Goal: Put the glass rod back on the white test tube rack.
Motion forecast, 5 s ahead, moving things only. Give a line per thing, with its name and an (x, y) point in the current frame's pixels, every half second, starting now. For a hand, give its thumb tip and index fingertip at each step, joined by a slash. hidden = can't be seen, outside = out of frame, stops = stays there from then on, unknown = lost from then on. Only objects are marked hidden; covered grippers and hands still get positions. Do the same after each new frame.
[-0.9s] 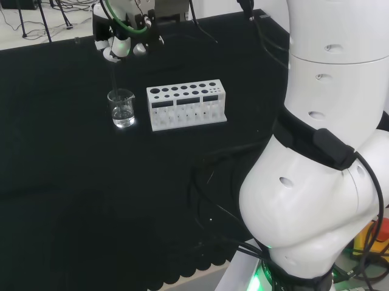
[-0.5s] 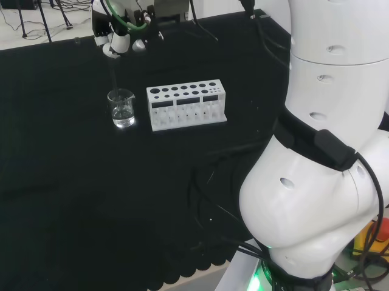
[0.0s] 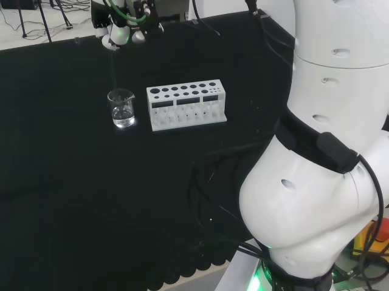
clear glass rod: (113, 69) (123, 62) (133, 55) (144, 50) (154, 54) (154, 58) (154, 64) (156, 71) (154, 78) (155, 81) (155, 83)
five-fingered robot hand: (119, 41)/(112, 47) (129, 33)/(122, 38) (140, 24)/(133, 29) (151, 18)/(143, 23) (161, 22)/(153, 27) (162, 25)/(154, 31) (162, 32)/(155, 38) (164, 40)/(156, 45) (162, 47)/(155, 52) (162, 52)/(155, 57) (161, 55)/(154, 61)

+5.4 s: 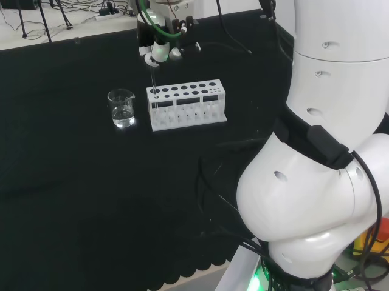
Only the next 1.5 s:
five-fingered robot hand: (159, 58)/(153, 64) (163, 56)/(158, 62) (168, 54)/(163, 61) (171, 53)/(167, 60)

